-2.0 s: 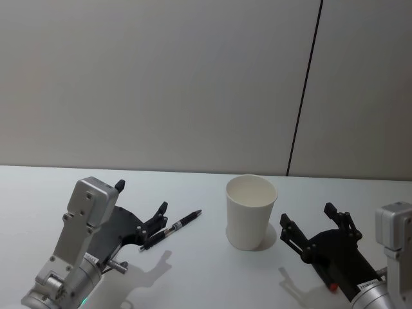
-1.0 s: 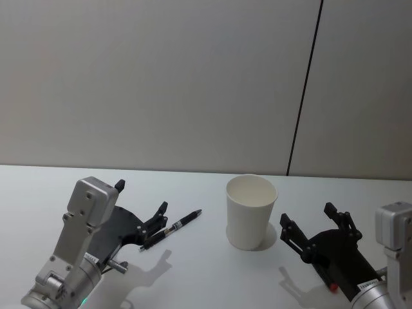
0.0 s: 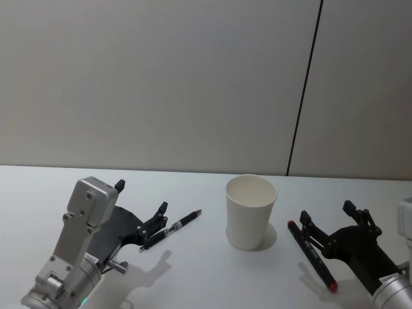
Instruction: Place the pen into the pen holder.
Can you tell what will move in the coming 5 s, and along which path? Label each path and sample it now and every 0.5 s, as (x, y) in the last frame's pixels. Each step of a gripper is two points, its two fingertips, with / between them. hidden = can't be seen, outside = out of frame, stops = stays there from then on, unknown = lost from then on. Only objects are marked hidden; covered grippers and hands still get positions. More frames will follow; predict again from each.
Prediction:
black marker with red ends: (312, 256) (312, 256) (312, 256) (312, 256) (312, 256) (312, 256) (311, 257) (309, 258) (308, 256) (305, 257) (304, 254)
right gripper: (304, 213)/(348, 203) (306, 220)/(348, 211) (302, 230)/(344, 223) (299, 240)/(341, 235) (295, 252)/(336, 245) (292, 258)/(333, 251) (292, 258)/(331, 253) (293, 257)/(328, 253) (293, 256)/(322, 251) (296, 256)/(312, 252) (300, 253)/(310, 250)

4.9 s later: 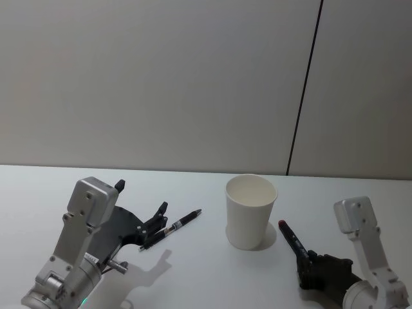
black marker with red ends: (304, 257) (304, 245) (303, 213) (308, 173) (306, 141) (290, 138) (269, 147) (253, 156) (247, 160) (241, 170) (233, 188)
right gripper: (300, 256)/(310, 252) (300, 244)/(311, 241) (300, 215)/(312, 211) (306, 179)/(318, 174) (304, 151)/(317, 144) (287, 147)/(300, 139) (267, 158)/(279, 149) (252, 166)/(263, 157) (246, 170)/(257, 160) (242, 171)/(254, 163) (241, 172)/(257, 166)

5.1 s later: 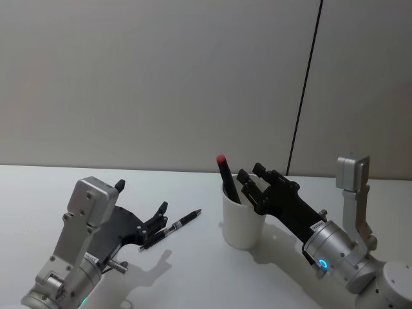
black marker with red ends: (232, 192) (240, 212) stops
left gripper: (122, 182)/(165, 203) (122, 182)/(165, 203) (122, 182)/(165, 203) (122, 182)/(165, 203) (122, 182)/(165, 203) (122, 182)/(165, 203) (122, 182)/(165, 203) (121, 189)/(163, 211) (120, 196)/(160, 220) (120, 203)/(158, 227) (122, 209)/(157, 233)
right gripper: (241, 172)/(257, 166) (239, 173)/(266, 163) (245, 169)/(278, 160) (265, 164)/(301, 156) (268, 180)/(306, 171) (277, 200)/(318, 190) (284, 216)/(328, 205) stops

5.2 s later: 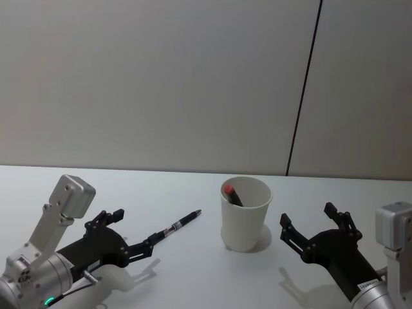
left gripper: (122, 212)/(156, 235) (127, 212)/(159, 236) (136, 214)/(166, 238) (141, 216)/(169, 239) (142, 219)/(170, 239) (145, 221)/(172, 243) (147, 223)/(173, 244) (150, 224)/(173, 244) (152, 225)/(173, 243) (155, 227)/(172, 242) (156, 227)/(171, 241)

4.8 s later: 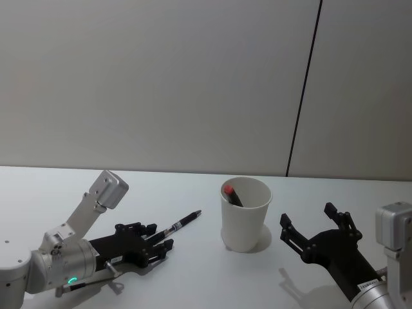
black ballpoint pen: (171, 230) (171, 230) (171, 230) (172, 230) (171, 225) (162, 214) (149, 200) (163, 197) (191, 199) (203, 201) (216, 210)
left gripper: (156, 227)/(172, 241) (157, 228)/(171, 240) (157, 229)/(168, 238) (158, 230)/(165, 236) (157, 226)/(164, 232) (148, 217)/(154, 223) (133, 205)/(140, 211) (145, 201)/(153, 210) (171, 202)/(178, 212) (183, 205)/(190, 216) (194, 213)/(202, 225)

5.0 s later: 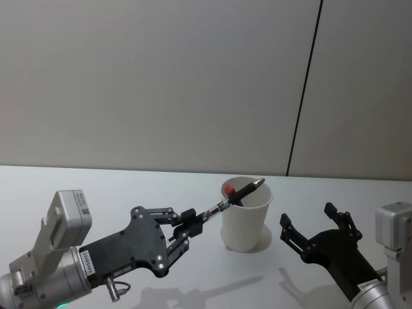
right gripper: (284, 216)/(328, 205) (280, 223)/(320, 211) (277, 230)/(312, 217) (274, 235)/(303, 221) (270, 230)/(290, 219) (267, 224)/(277, 217) (260, 216)/(266, 213) (250, 204)/(255, 205) (242, 195)/(248, 199) (236, 190)/(242, 198) (240, 191)/(244, 198)

